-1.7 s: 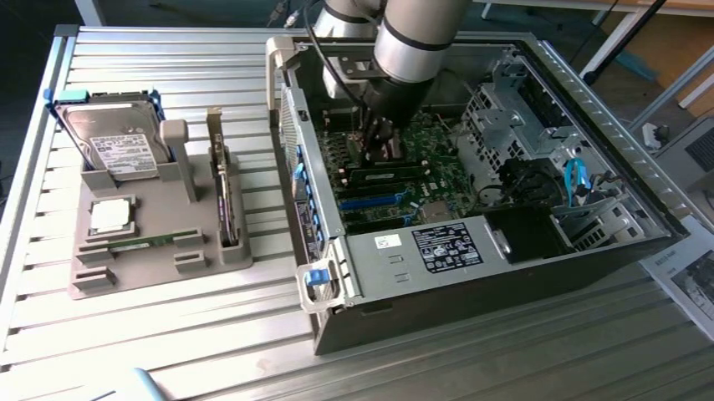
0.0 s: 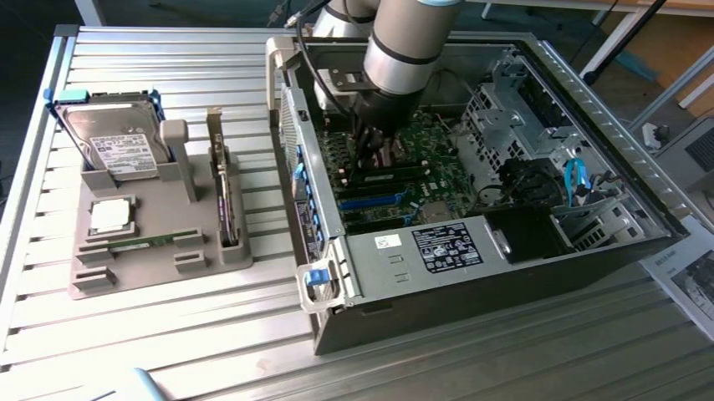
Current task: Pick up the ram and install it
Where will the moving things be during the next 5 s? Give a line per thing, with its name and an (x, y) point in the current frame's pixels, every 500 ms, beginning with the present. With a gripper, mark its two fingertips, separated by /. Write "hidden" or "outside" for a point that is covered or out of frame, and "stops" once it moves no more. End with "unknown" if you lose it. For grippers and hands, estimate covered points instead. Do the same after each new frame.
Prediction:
black robot gripper: (350, 182)/(356, 183) (350, 181)/(356, 182) (354, 171)/(359, 172) (359, 155)/(365, 156) (374, 148)/(379, 149) (388, 145)/(394, 146) (399, 144)/(405, 145) stops

